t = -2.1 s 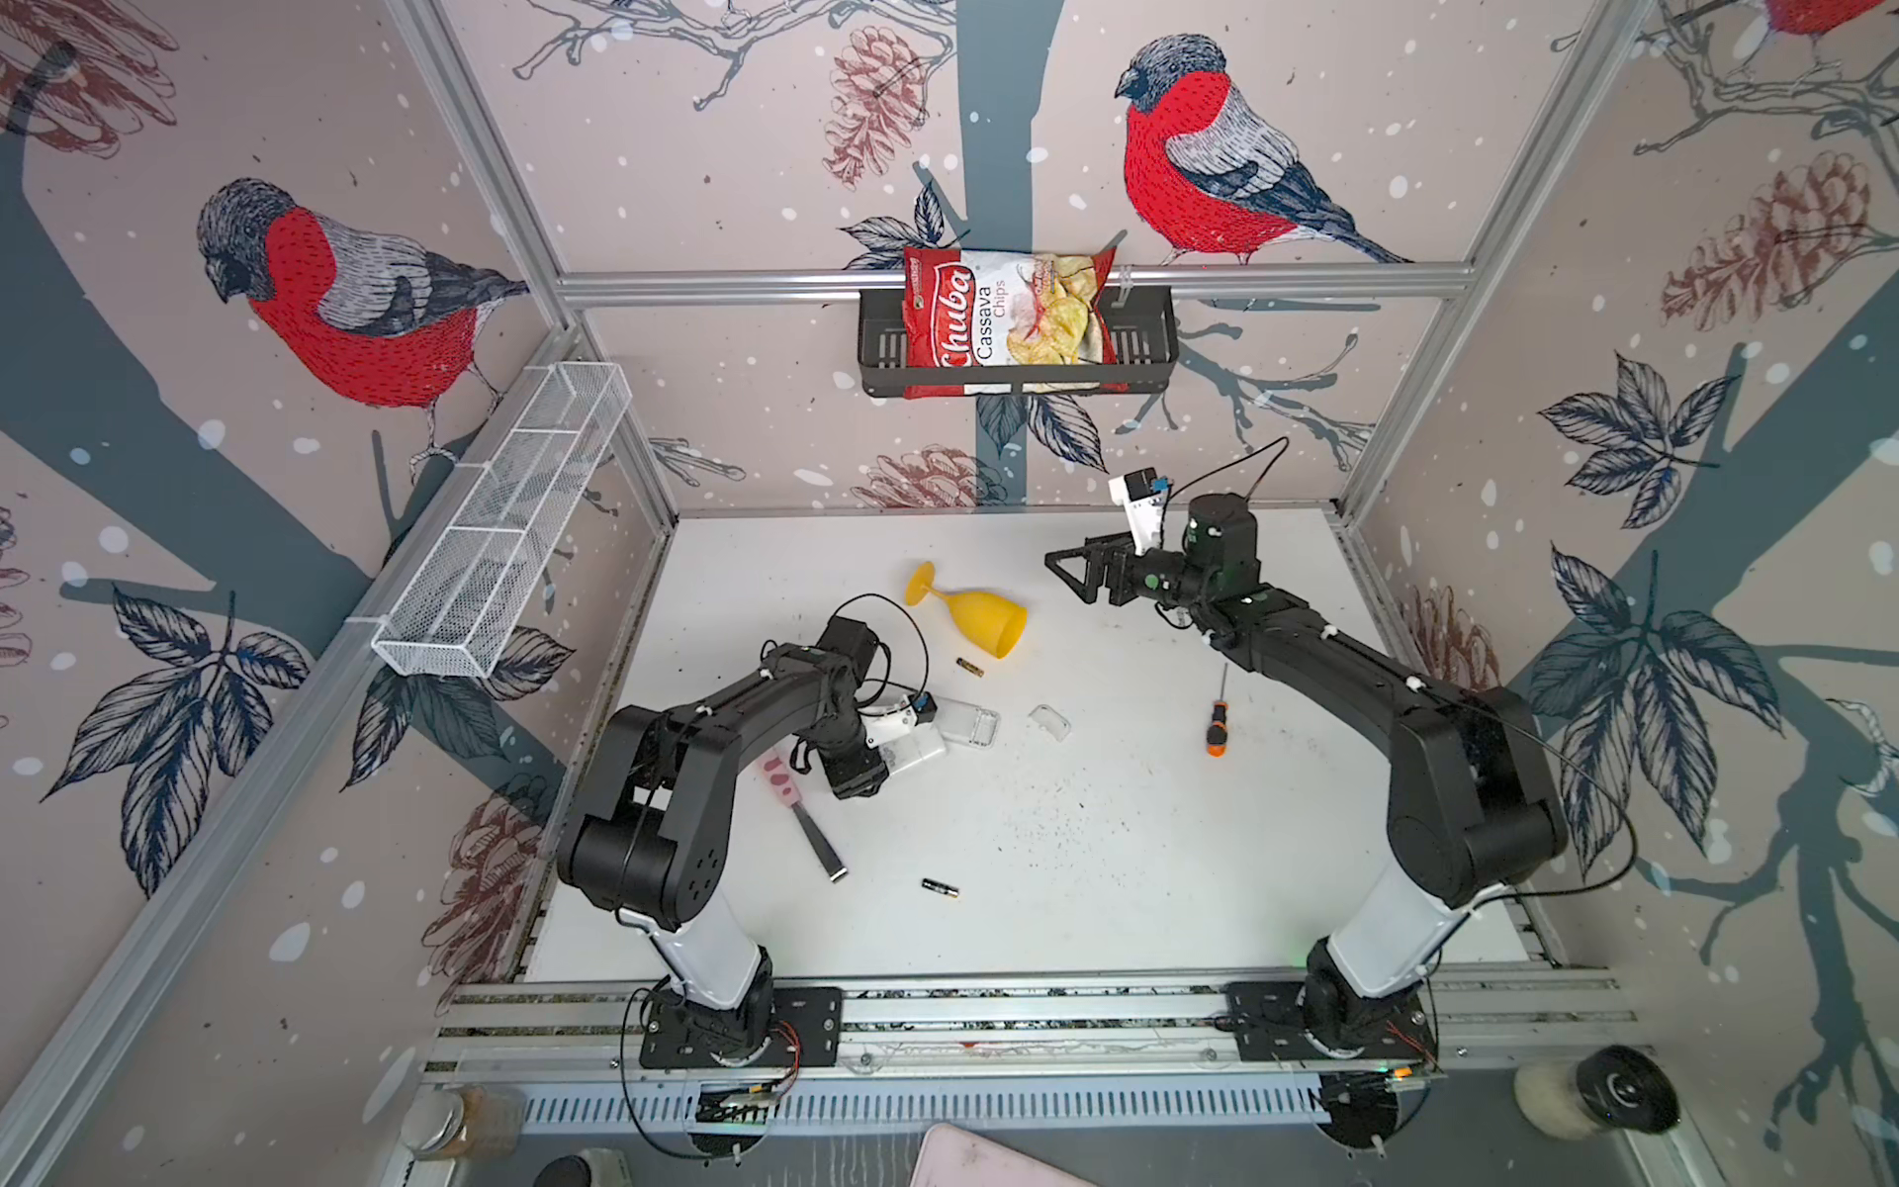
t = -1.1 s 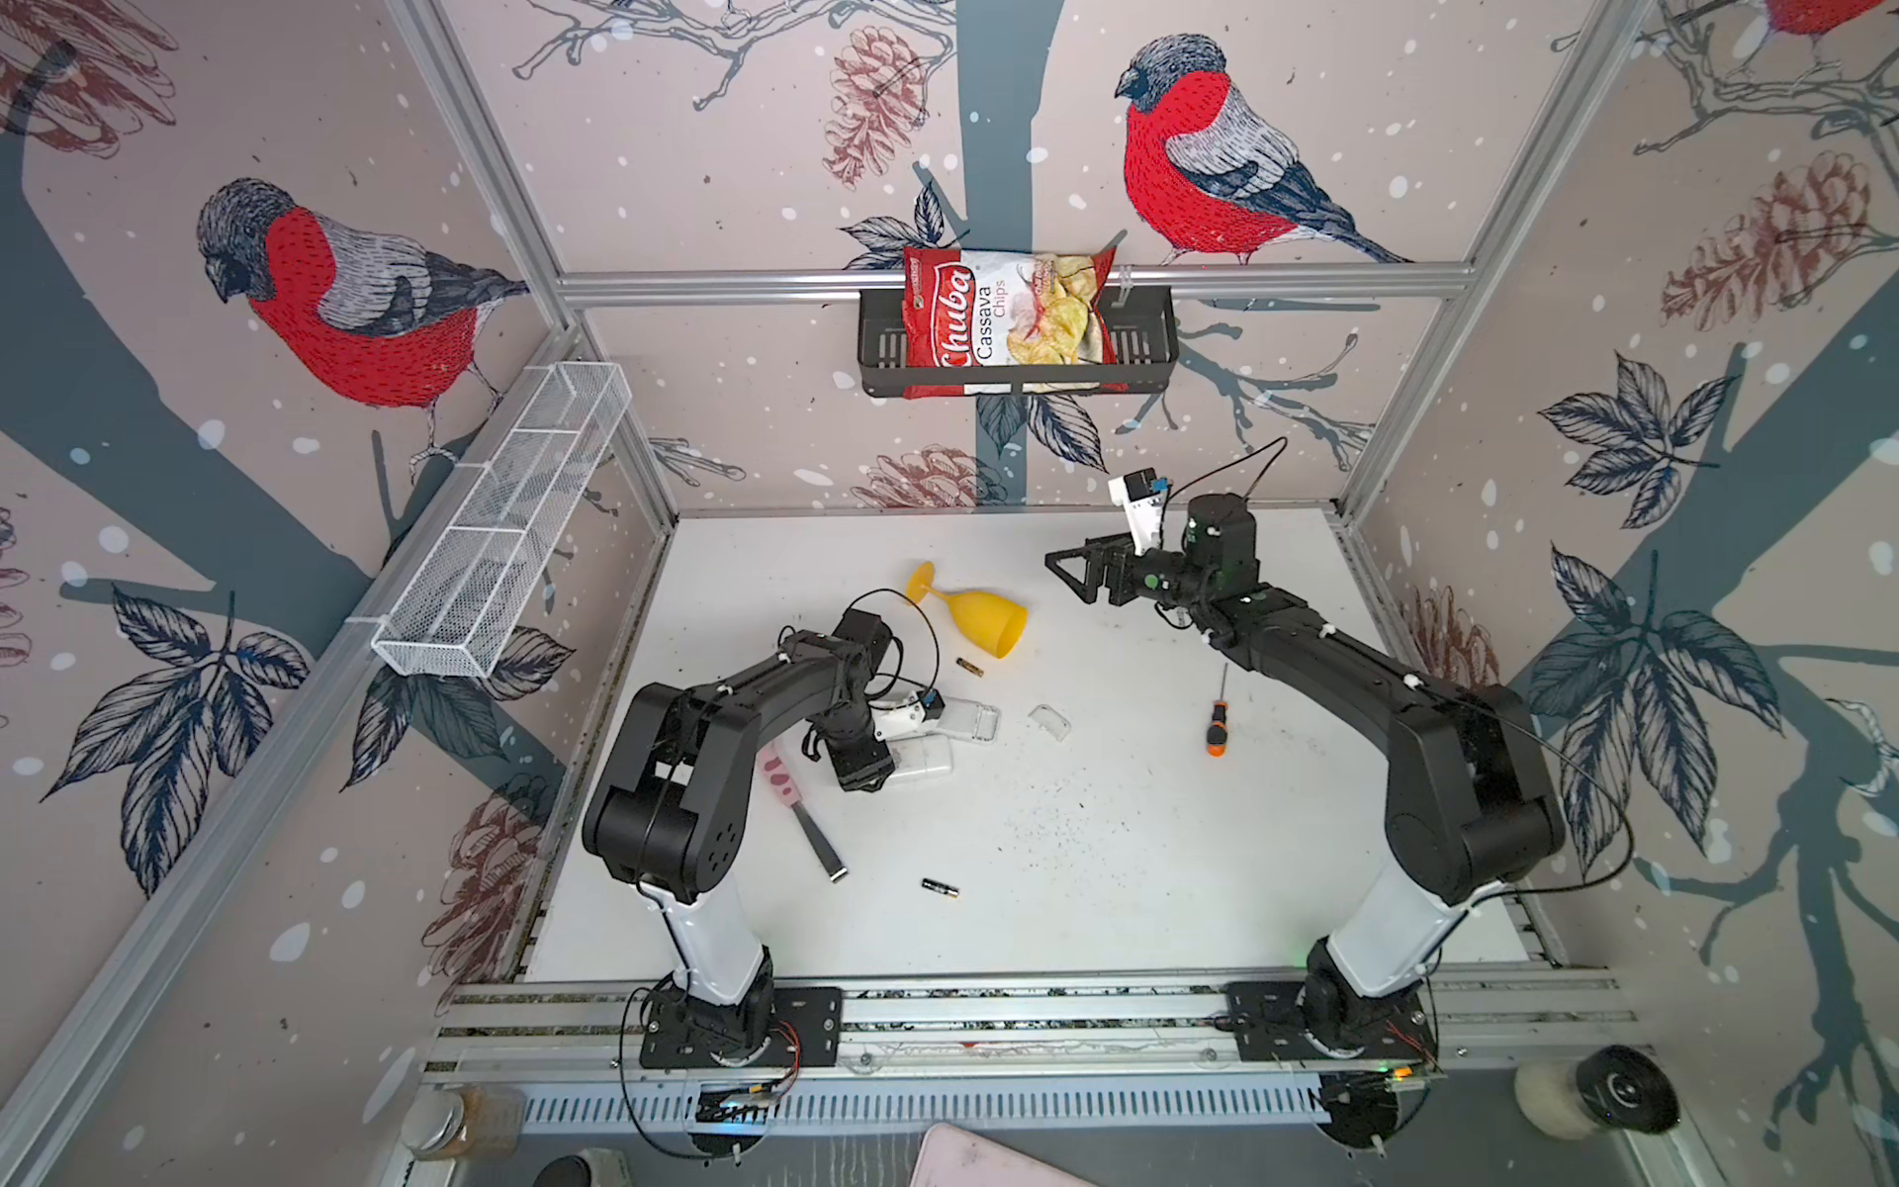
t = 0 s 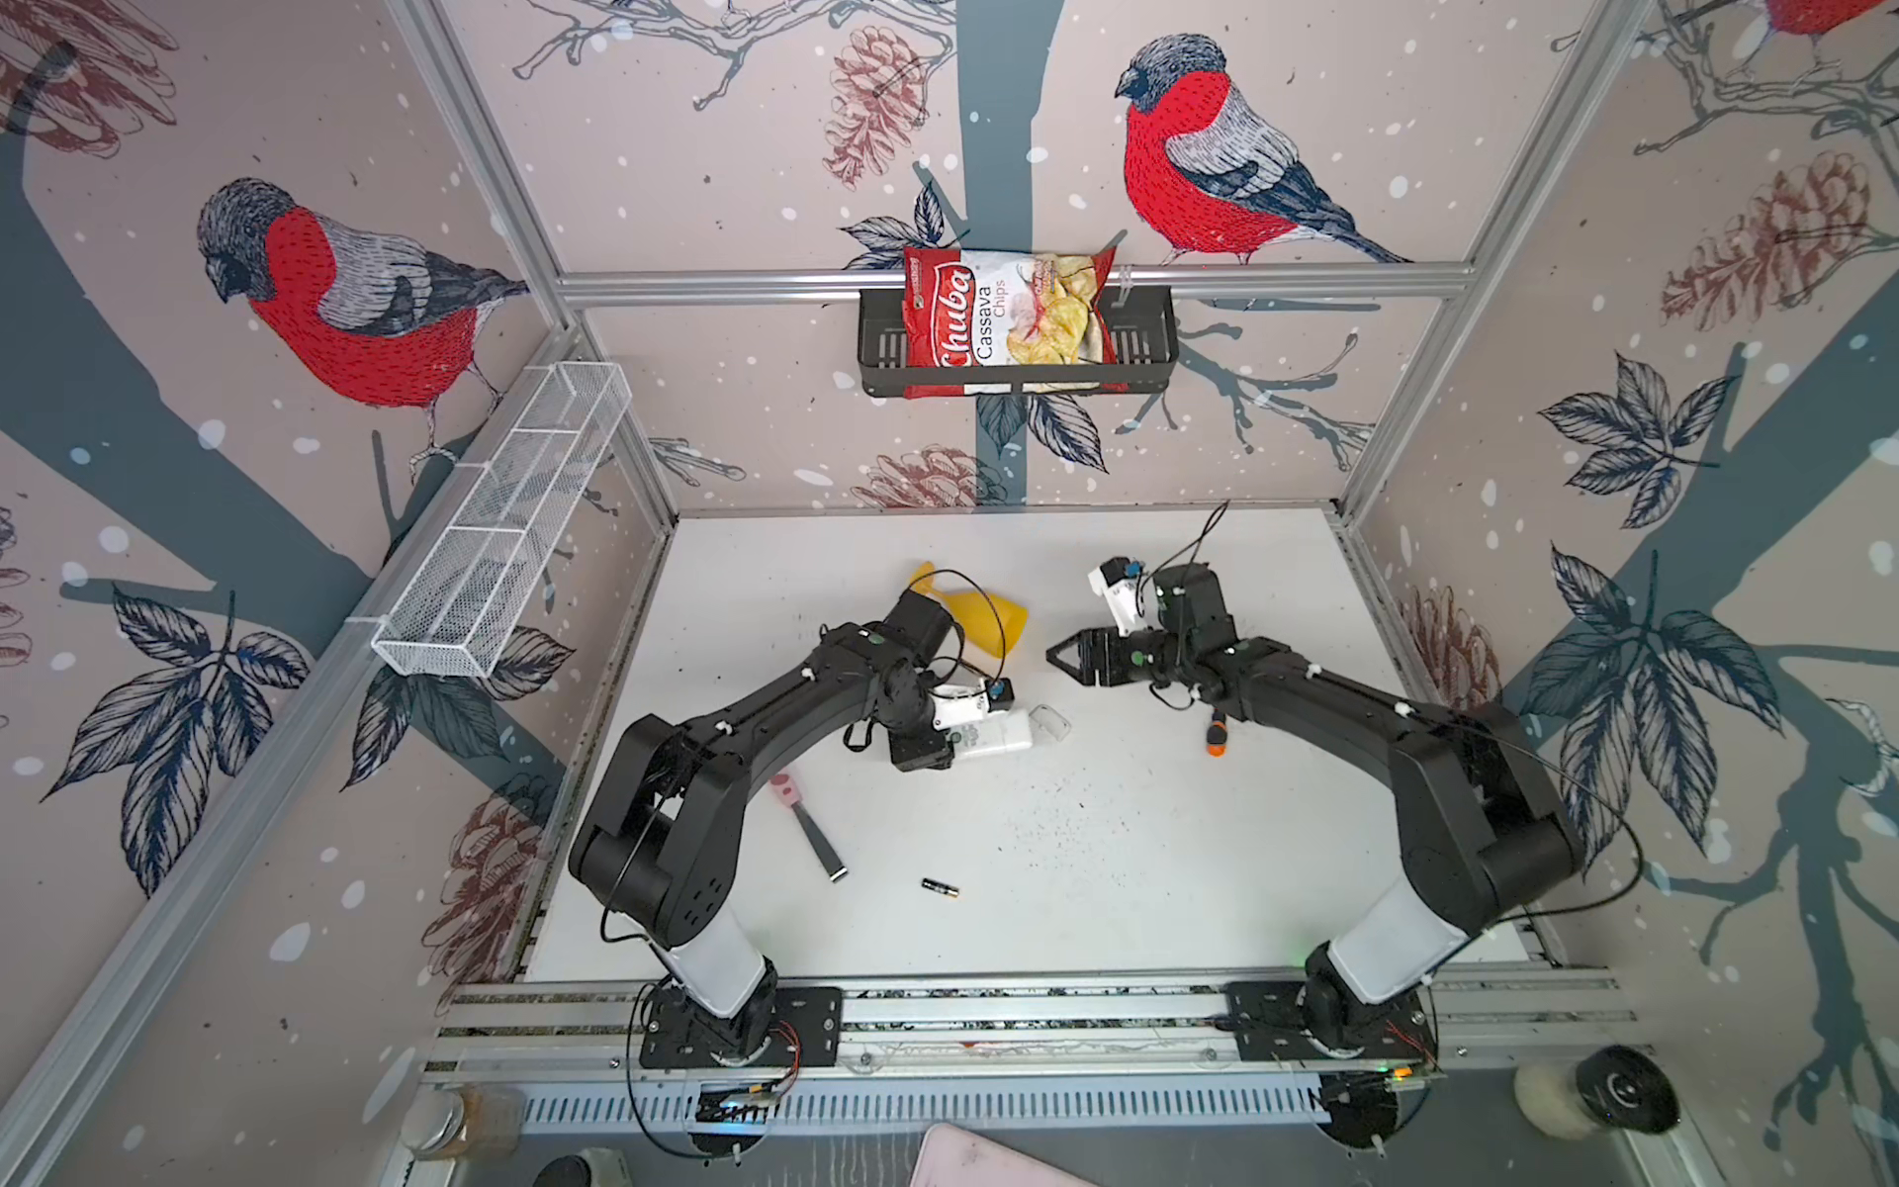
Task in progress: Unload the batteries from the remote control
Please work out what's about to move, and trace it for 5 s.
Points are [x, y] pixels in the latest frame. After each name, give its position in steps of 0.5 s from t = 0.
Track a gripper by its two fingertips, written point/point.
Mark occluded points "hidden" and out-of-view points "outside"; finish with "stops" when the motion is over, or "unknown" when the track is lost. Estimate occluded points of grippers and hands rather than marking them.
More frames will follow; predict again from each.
white remote control: [982, 736] [1027, 741] [1040, 748] [1040, 749] [1039, 745] [1037, 745] [1032, 750] [1027, 765] [1019, 778] stops
white battery cover: [1009, 730] [1056, 740] [1069, 748] [1070, 749] [1069, 745] [1078, 745] [1098, 742] [1114, 733] stops
robot's left gripper: [940, 726]/[947, 765] [999, 721]/[999, 762] [1013, 727]/[1013, 767] [1014, 725]/[1015, 764] [1009, 722]/[1010, 762] [1007, 722]/[1009, 761] [1005, 725]/[1007, 764] [994, 744]/[997, 783] [984, 760]/[988, 804] [987, 733]/[998, 804] [1003, 633]/[1055, 685]
robot's right gripper: [1049, 656]/[1078, 652] [1064, 718]/[1098, 711] [1066, 733]/[1097, 728] [1068, 732]/[1089, 730] [1068, 730]/[1095, 728] [1077, 731]/[1094, 729] [1083, 731]/[1091, 730] [1093, 719]/[1103, 719] [1095, 719]/[1107, 718] [1119, 700]/[1143, 702] [1162, 689]/[1203, 697]

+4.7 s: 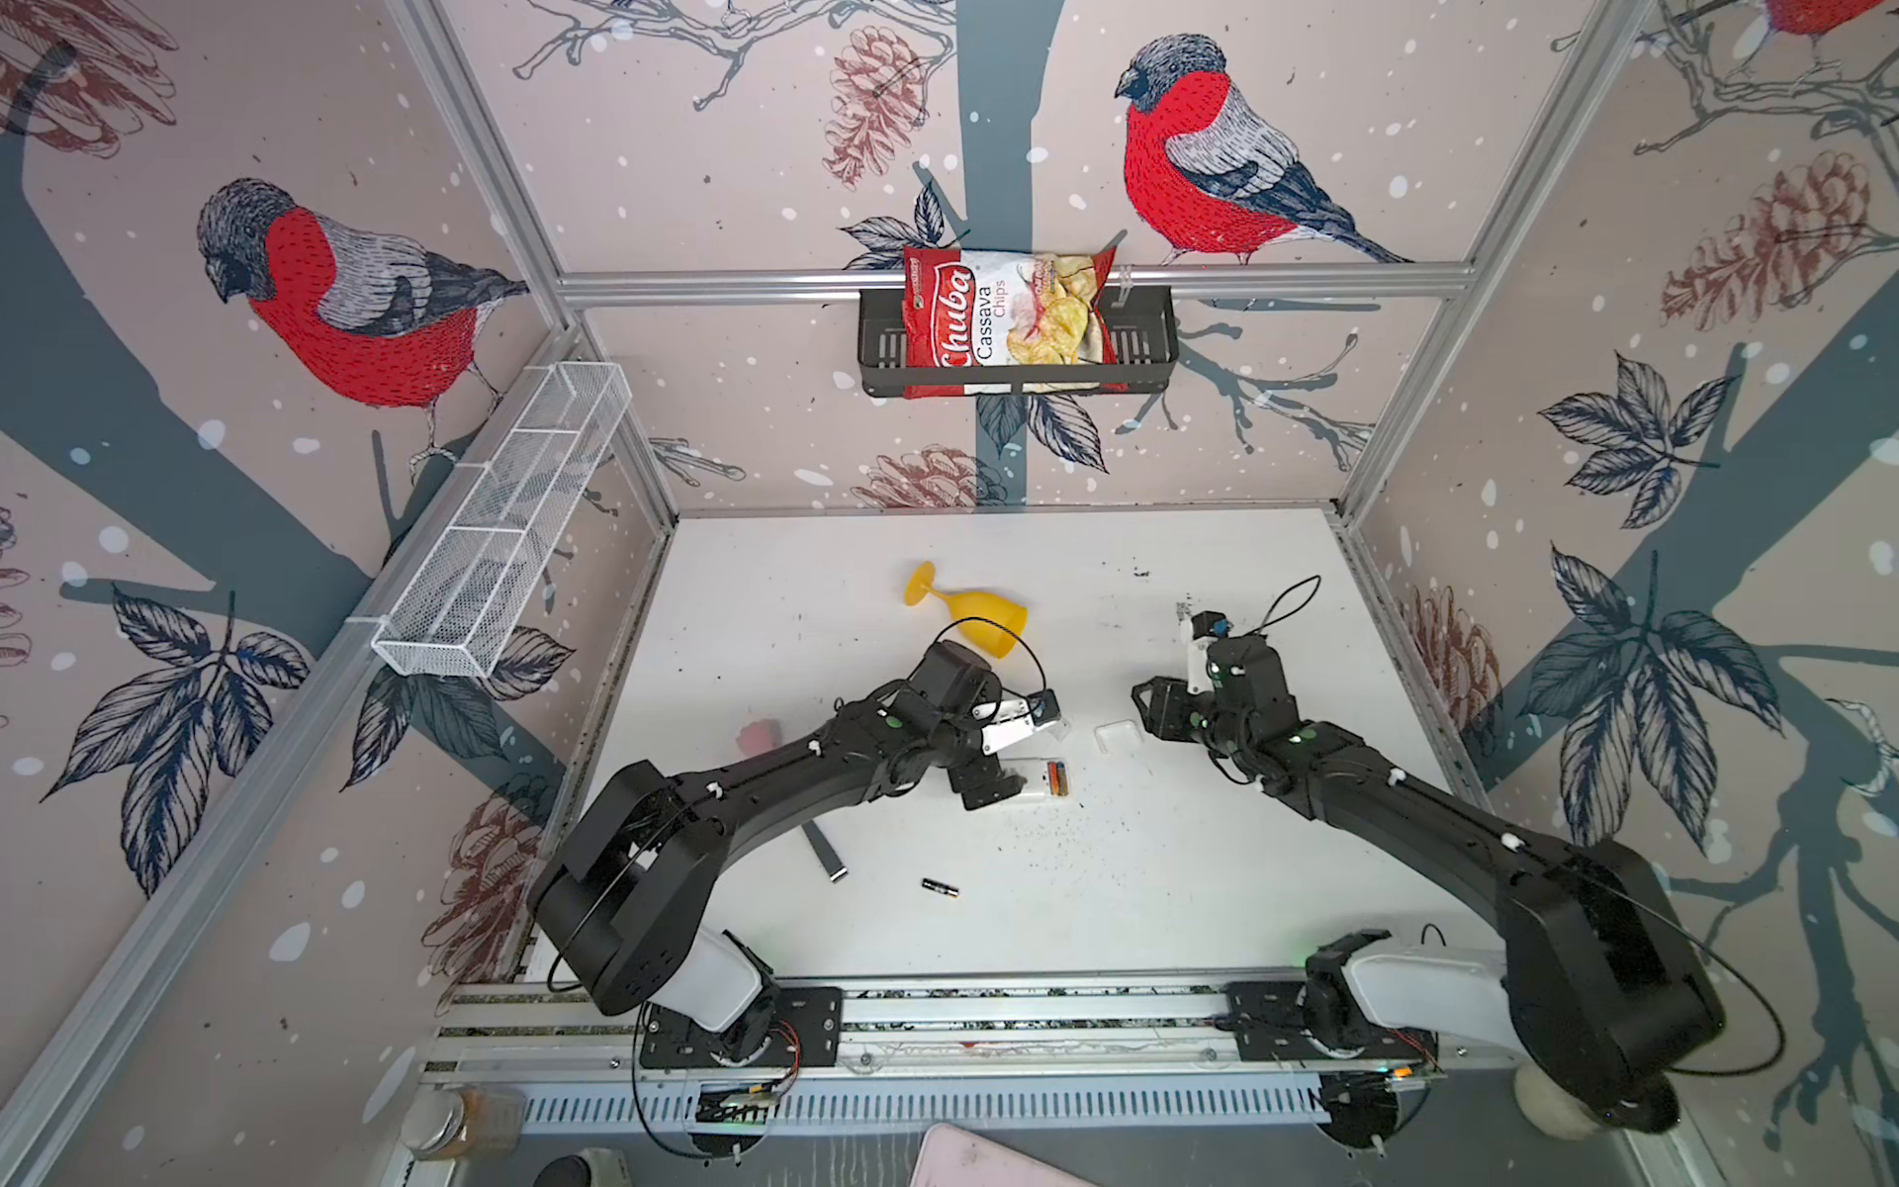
orange and black screwdriver: hidden hidden [1220, 712] [1215, 708] [1153, 680] [1032, 646] [946, 631] [925, 643] stops
robot's left gripper: [1001, 707]/[1023, 779] [990, 625]/[1053, 658] [975, 611]/[1046, 622] [968, 602]/[1037, 605] [916, 607]/[980, 598] [837, 651]/[893, 638] [811, 677]/[860, 662] [814, 686]/[862, 667] [836, 672]/[880, 656] [855, 663]/[892, 649] [870, 655]/[896, 642]
robot's right gripper: [1133, 693]/[1167, 696] [1198, 714]/[1239, 728] [1210, 726]/[1243, 740] [1198, 729]/[1218, 737] [1148, 709]/[1165, 711] [1019, 671]/[1031, 665] [946, 661]/[955, 651] [929, 671]/[940, 657] stops

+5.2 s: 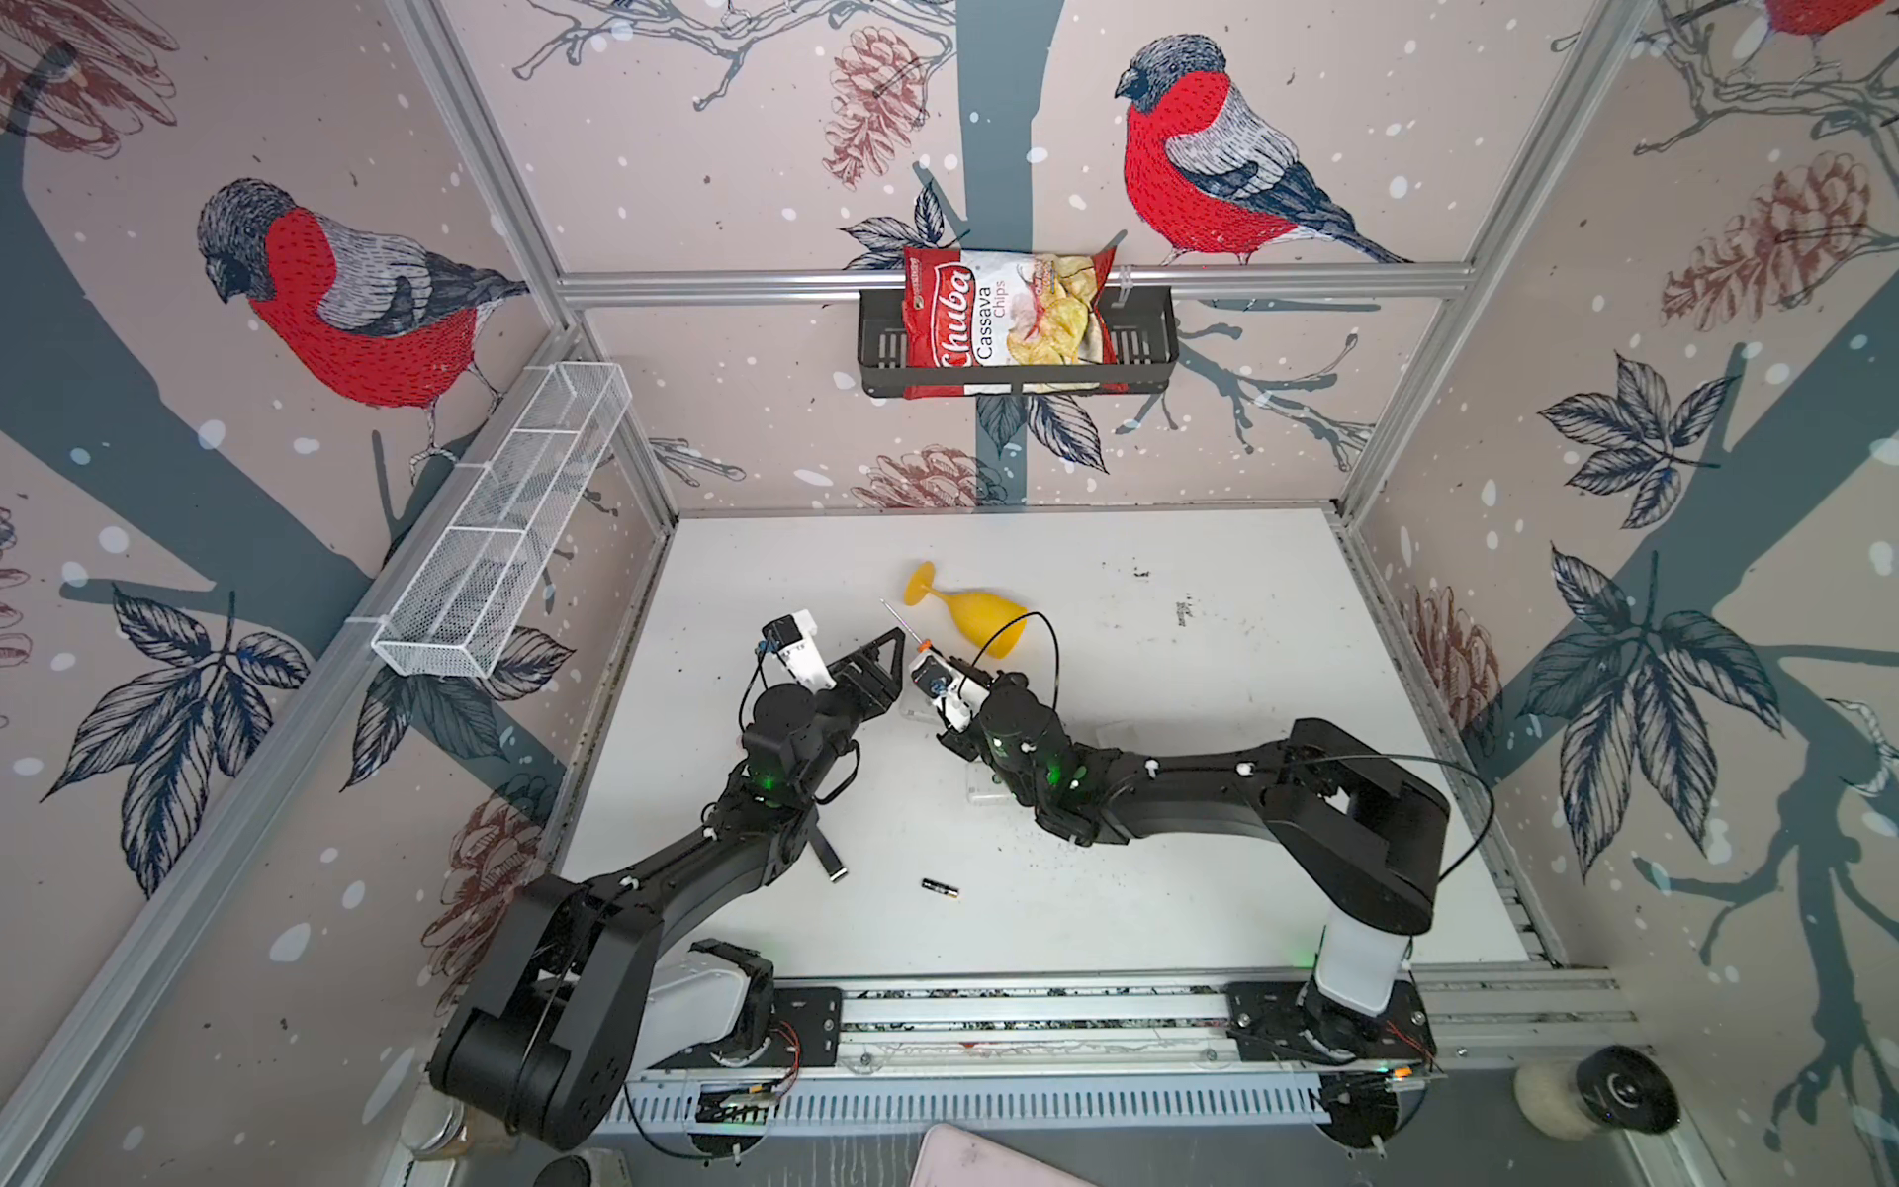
orange and black screwdriver: [917, 653] [917, 653] [917, 649] [917, 641] [922, 640] [917, 626] [914, 626] [904, 614] [904, 609] [907, 608] [927, 613]
robot's left gripper: [876, 646]/[900, 633] [903, 632]/[916, 624] [918, 626]/[919, 626] [910, 618]/[911, 617] [899, 603]/[900, 603] [889, 586]/[890, 586] stops
robot's right gripper: [938, 676]/[951, 662] [938, 678]/[952, 664] [940, 680]/[953, 666] [935, 674]/[976, 635] [995, 622]/[1020, 610] [983, 618]/[980, 621] [944, 620]/[935, 624] [920, 626]/[911, 634] [915, 617]/[906, 628] [912, 611]/[903, 622] [913, 607]/[909, 611]

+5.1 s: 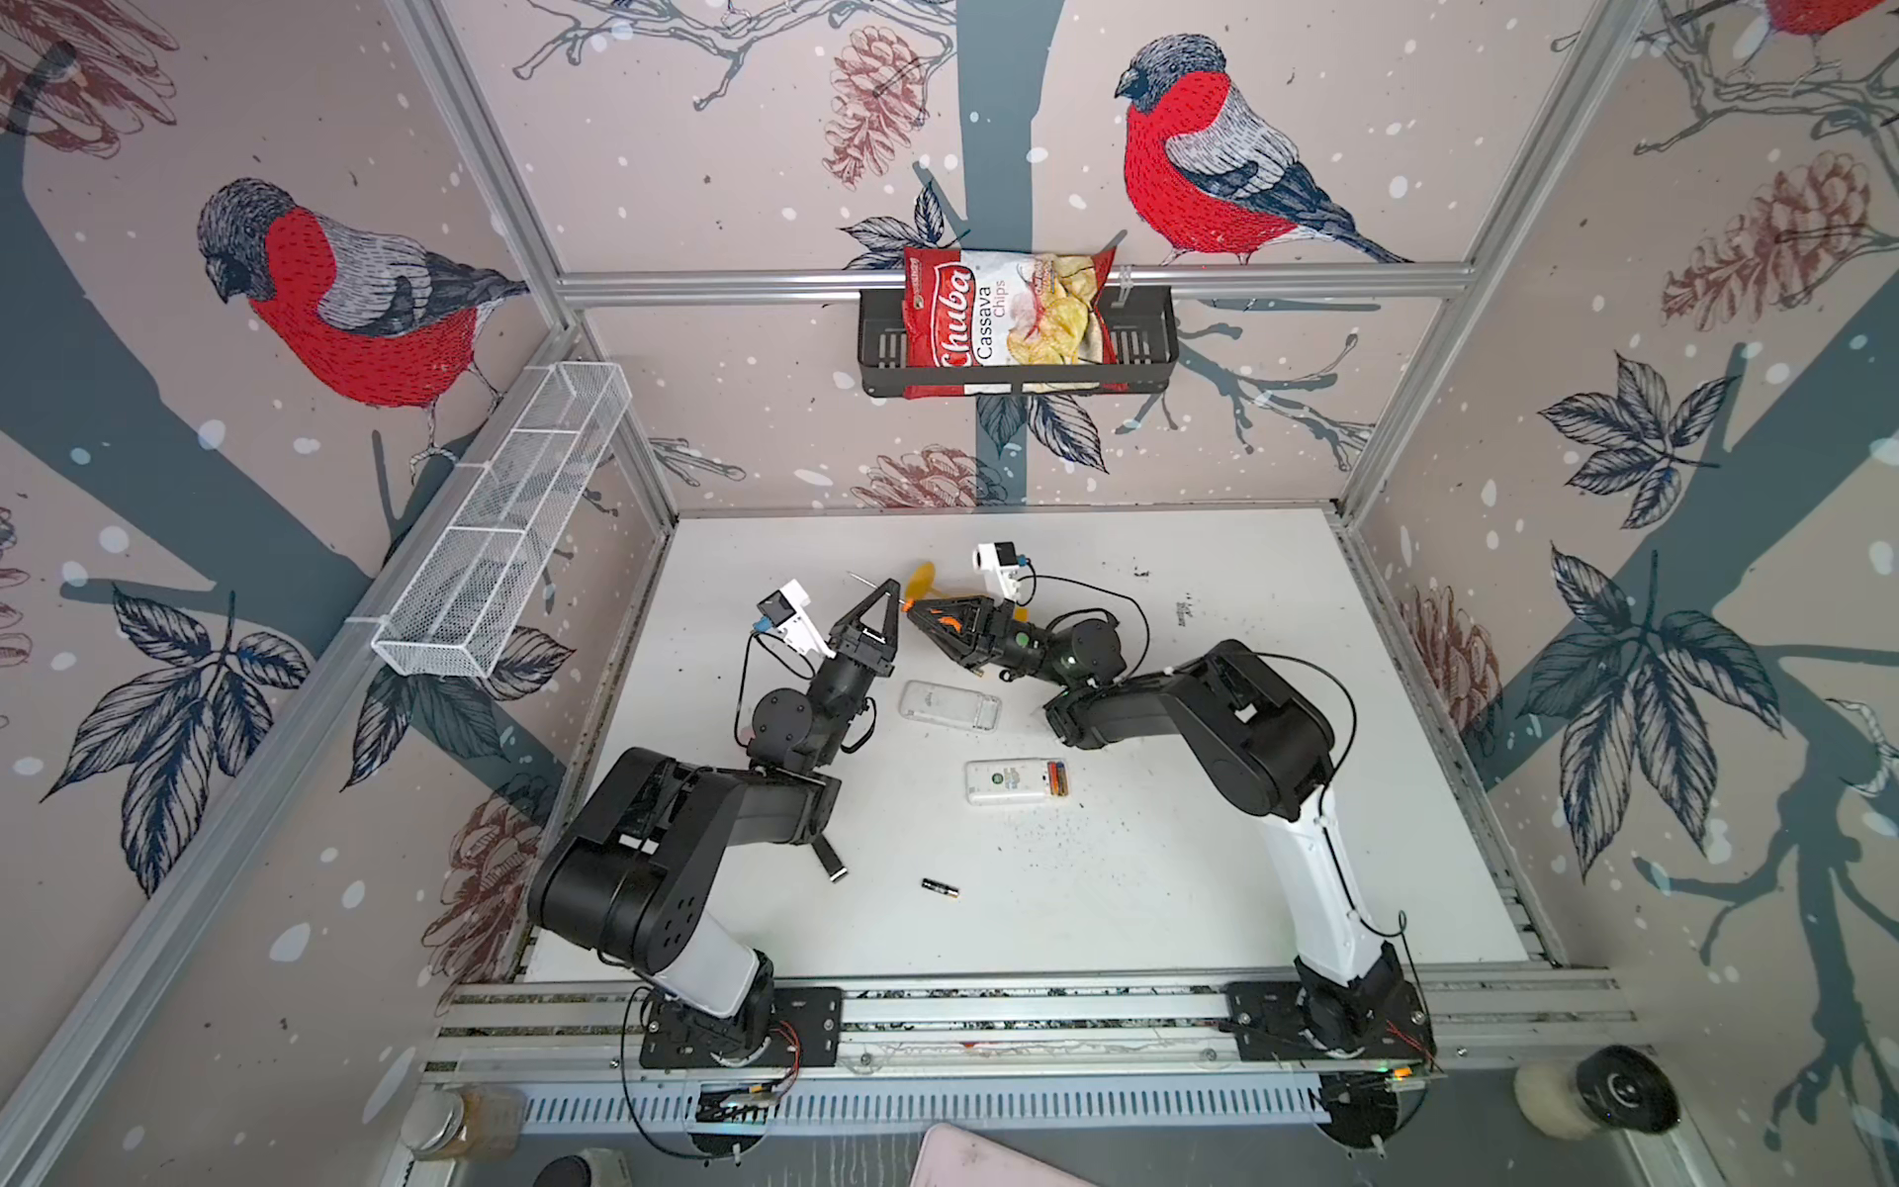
orange and black screwdriver: [932, 614] [973, 611] [1025, 643] [1060, 700] [1094, 730] [1095, 760] [1095, 769] stops
robot's left gripper: [894, 584]/[895, 584] [885, 584]/[913, 586] [852, 603]/[896, 603] [867, 662]/[920, 657] [895, 715]/[947, 712] [942, 762]/[1000, 777] [946, 778]/[1007, 801] [948, 783]/[1008, 809] [946, 775]/[1007, 798] [930, 756]/[996, 773] [946, 743]/[1002, 757]
robot's right gripper: [914, 607]/[910, 611] [968, 612]/[966, 615] [1023, 630]/[1030, 632] [1071, 704]/[1081, 703] [1103, 729]/[1115, 724] [1095, 764]/[1107, 758] [1094, 776]/[1106, 770] [1096, 775]/[1108, 769] [1092, 783]/[1104, 777] stops

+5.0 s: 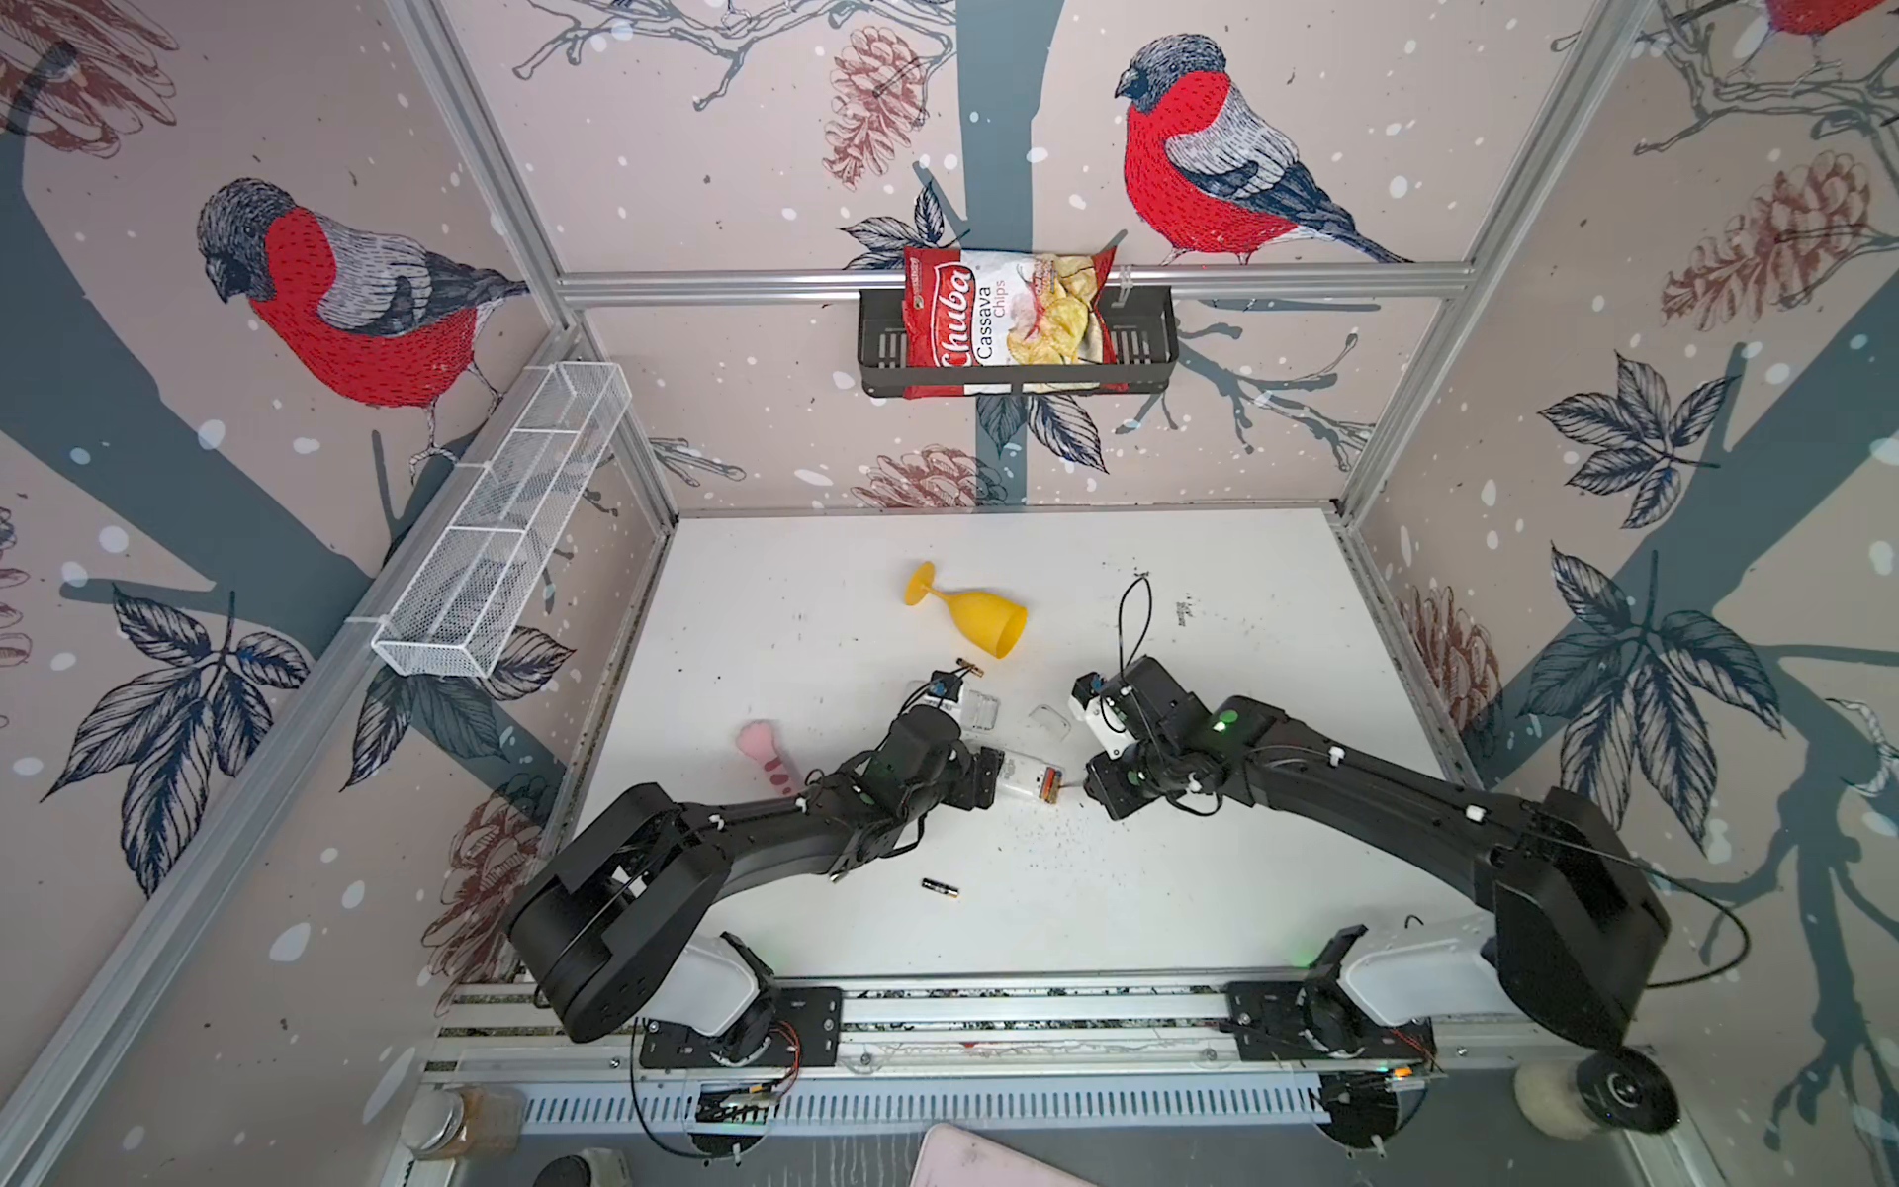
small battery: [1053, 786] [1050, 786] [1050, 786] [1050, 786] [1050, 786] [1050, 789] [1055, 784] [1099, 788] [1156, 794] [1214, 800] [1225, 801]

